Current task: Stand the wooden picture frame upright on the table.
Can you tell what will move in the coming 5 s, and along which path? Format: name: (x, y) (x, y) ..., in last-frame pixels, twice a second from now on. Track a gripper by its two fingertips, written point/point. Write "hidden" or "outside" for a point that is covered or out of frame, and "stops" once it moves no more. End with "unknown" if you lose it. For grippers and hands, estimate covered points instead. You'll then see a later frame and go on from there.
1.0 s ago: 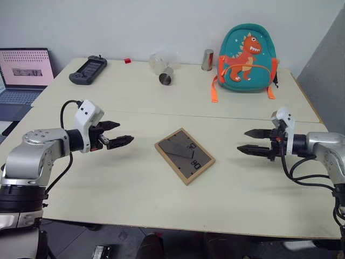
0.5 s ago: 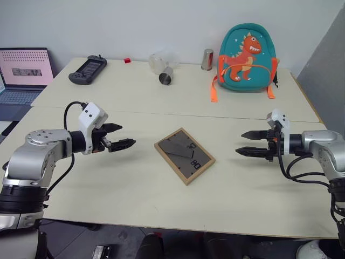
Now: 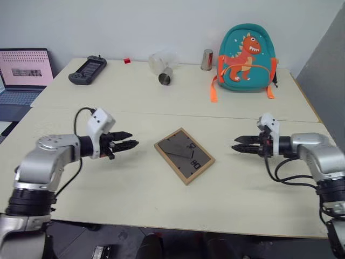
wooden picture frame: (185, 155) (185, 155) (186, 158) (183, 158) (183, 158) (183, 158) (179, 154) (180, 151) (184, 139) (184, 129) (181, 129)
left gripper: (133, 135)/(139, 142) (158, 149)/(160, 151) (168, 142)/(169, 144) (155, 146)/(156, 149) (161, 153)/(160, 155) (167, 160)/(164, 161) (173, 164)/(169, 167) (172, 161)/(171, 164) (176, 153)/(175, 156) (179, 146)/(177, 149) (177, 146)/(176, 150)
right gripper: (234, 140)/(231, 147) (214, 153)/(213, 154) (206, 166)/(205, 168) (213, 158)/(212, 160) (209, 160)/(208, 162) (204, 162)/(204, 164) (197, 161)/(196, 163) (198, 159)/(197, 161) (209, 138)/(206, 143) (201, 118)/(194, 129) (193, 120)/(185, 134)

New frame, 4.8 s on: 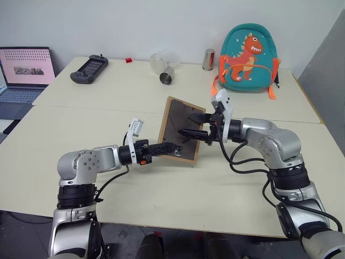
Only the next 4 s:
wooden picture frame: (182, 129) (180, 129) (179, 132) (181, 134) (183, 133) (184, 135) (188, 119) (189, 114) (191, 116)
left gripper: (178, 147)/(177, 150) (175, 146)/(174, 149) (174, 146)/(173, 149) (177, 147)/(176, 150) (179, 147)/(178, 150) (170, 129)/(168, 137) (149, 122)/(158, 132) (142, 124)/(158, 135) (143, 125)/(159, 139)
right gripper: (188, 117)/(178, 131) (202, 124)/(194, 139) (214, 123)/(209, 142) (205, 115)/(205, 136) (198, 115)/(199, 130) (200, 120)/(201, 130) (201, 121)/(200, 130) (199, 127)/(195, 133) (199, 134)/(194, 139)

